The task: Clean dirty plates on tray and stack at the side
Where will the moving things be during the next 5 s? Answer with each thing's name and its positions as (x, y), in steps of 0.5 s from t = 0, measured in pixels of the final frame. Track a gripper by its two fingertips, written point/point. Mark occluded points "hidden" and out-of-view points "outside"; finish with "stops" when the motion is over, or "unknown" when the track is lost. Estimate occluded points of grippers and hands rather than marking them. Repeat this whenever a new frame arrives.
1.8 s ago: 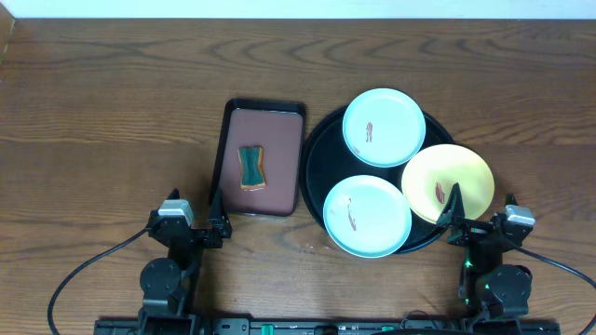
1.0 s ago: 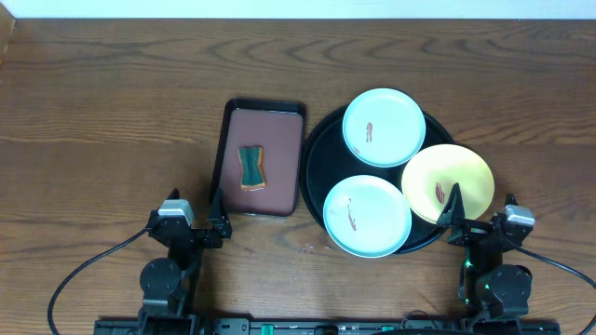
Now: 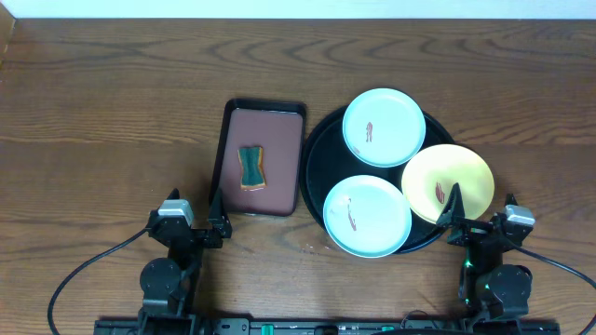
green and orange sponge: (251, 167) (251, 167) (251, 167) (251, 167) (251, 167) (251, 167) (256, 174) stops
robot's left gripper: (178, 193)/(218, 190) (189, 190)/(228, 192) (185, 173)/(226, 176) (205, 133)/(244, 128) (219, 149)/(255, 139) (242, 178)/(263, 176) (251, 184)/(265, 181) (246, 162)/(262, 158) (241, 164)/(264, 160) (246, 179)/(258, 177) (248, 166)/(264, 165)
robot's right gripper: (457, 185)/(507, 195) (453, 185)/(503, 194) (433, 188)/(478, 187) (436, 122)/(490, 124) (403, 103)/(446, 103) (403, 110)/(434, 111) stops

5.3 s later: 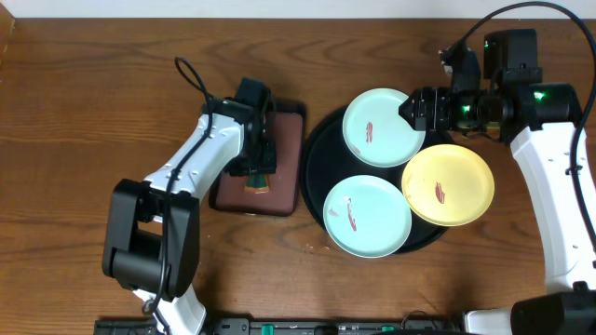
green and orange sponge: (256, 173) (255, 178) (256, 181) (268, 152) (279, 123) (315, 115) (352, 116) (367, 136) (368, 140) (361, 130) (350, 131)
pale mint plate: (384, 128) (384, 128) (384, 128) (384, 128) (384, 128) (381, 125) (378, 125) (372, 136) (369, 141) stops
robot's left gripper: (248, 171)/(267, 170) (257, 185)/(259, 185) (251, 172)/(267, 170) (257, 181)/(259, 181) (269, 132)/(271, 132) (327, 100)/(329, 100) (348, 115)/(350, 115) (369, 129)/(371, 129) (354, 148)/(356, 148) (346, 129)/(347, 129) (349, 129)/(350, 129)
robot's right gripper: (401, 110)/(436, 111) (400, 109)/(436, 109) (401, 108)/(438, 109) (406, 104)/(444, 105) (421, 92)/(451, 94) (420, 114)/(431, 115) (414, 126)/(414, 126) (407, 138)/(407, 138) stops

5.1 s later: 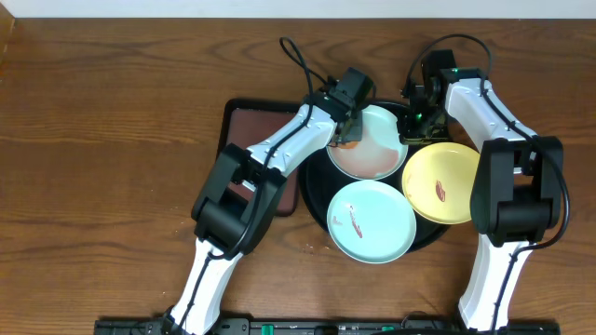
green and orange sponge: (347, 131) (333, 127) (291, 144) (246, 172) stops
pale mint plate: (367, 142) (361, 144) (363, 144) (363, 144) (362, 140) (316, 119) (285, 111) (273, 107) (277, 104) (281, 100) (282, 106)
robot's left gripper: (339, 129)/(340, 128) (317, 121)/(318, 121) (269, 137)/(271, 137) (237, 167)/(245, 165) (210, 151)/(243, 141) (203, 151)/(243, 140) stops
robot's right gripper: (406, 141)/(406, 141) (401, 143)/(401, 143) (402, 143)/(402, 143) (402, 141)/(402, 141) (400, 134)/(400, 134) (359, 92)/(359, 92) (307, 88)/(307, 88) (304, 81)/(304, 81) (309, 78)/(309, 78) (308, 77)/(308, 77) (294, 84)/(294, 84)

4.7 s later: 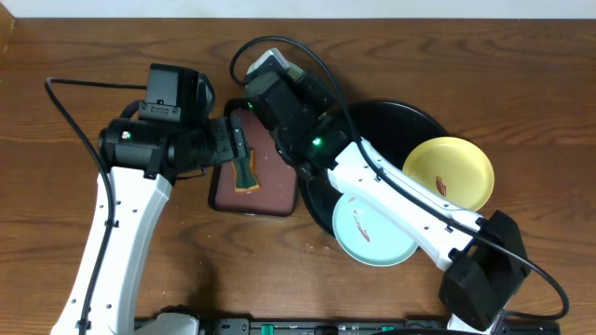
pale mint plate: (283, 99) (282, 108) (286, 107) (317, 99) (420, 65) (546, 135) (553, 170) (548, 174) stops
robot's right gripper: (308, 78)/(308, 78) (293, 84)/(293, 84) (293, 82)/(293, 82) (339, 83)/(339, 83) (454, 69)/(454, 69) outside (594, 181)/outside (525, 148)/(545, 165) (494, 181)/(515, 190) (483, 176)/(495, 181) (478, 178)/(490, 183)

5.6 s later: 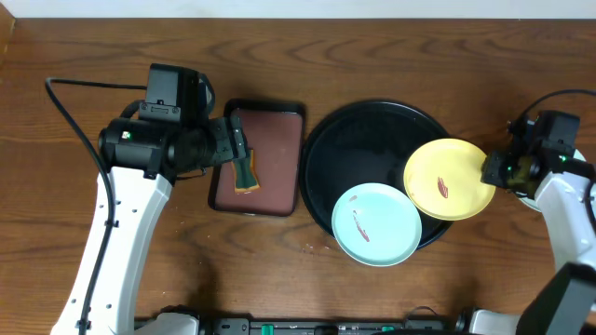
yellow plate: (450, 180) (423, 162) (395, 144) (384, 140) stops
robot's left gripper: (202, 151)/(243, 140) (202, 151)/(243, 140) (202, 151)/(243, 140) (202, 151)/(243, 140) (211, 142)/(251, 132) (236, 166)/(255, 161) (245, 168)/(256, 166) (237, 187)/(257, 184) (249, 189)/(255, 188) (244, 175)/(261, 172) (258, 178)/(260, 178)
robot's right gripper: (484, 167)/(503, 172) (487, 171)/(487, 171) (438, 137)/(438, 137) (414, 144)/(429, 150) (425, 116)/(446, 117) (421, 120)/(441, 122) (421, 121)/(440, 123) (421, 122)/(440, 123) (421, 122)/(440, 123) (421, 121)/(440, 123) (423, 110)/(441, 111)

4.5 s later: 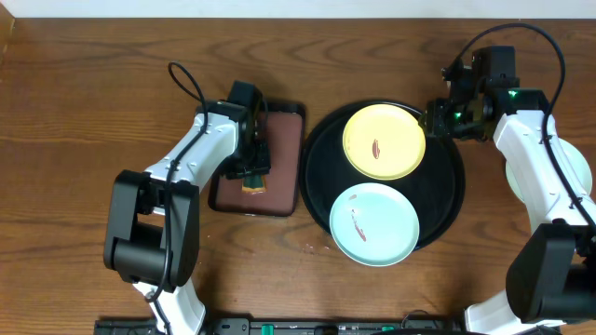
green and orange sponge: (252, 173) (256, 175) (276, 139) (322, 115) (364, 128) (353, 134) (342, 141) (353, 147) (350, 151) (328, 136) (308, 110)
pale mint plate: (374, 224) (374, 224) (374, 224) (374, 224) (376, 225) (379, 227) (382, 228) (384, 229) stops
yellow plate: (384, 141) (384, 141) (384, 141) (381, 141) (373, 146) (368, 148) (363, 149) (361, 150) (361, 151) stops
robot's left gripper: (244, 175)/(261, 172) (258, 178)/(260, 178) (273, 140)/(275, 140) (322, 117)/(324, 117) (365, 131)/(366, 130) (377, 153)/(379, 152) (327, 145)/(329, 145) (353, 141)/(355, 140) (349, 162)/(351, 162) (319, 135)/(321, 135) (317, 124)/(319, 125)
robot's right gripper: (421, 121)/(440, 123) (423, 110)/(441, 111) (416, 131)/(431, 131) (417, 139)/(417, 139) (411, 148)/(411, 148) (408, 148)/(408, 148) (401, 150)/(401, 150) (399, 150)/(399, 150) (398, 150)/(398, 150) (394, 152)/(394, 152) (394, 153)/(394, 153)

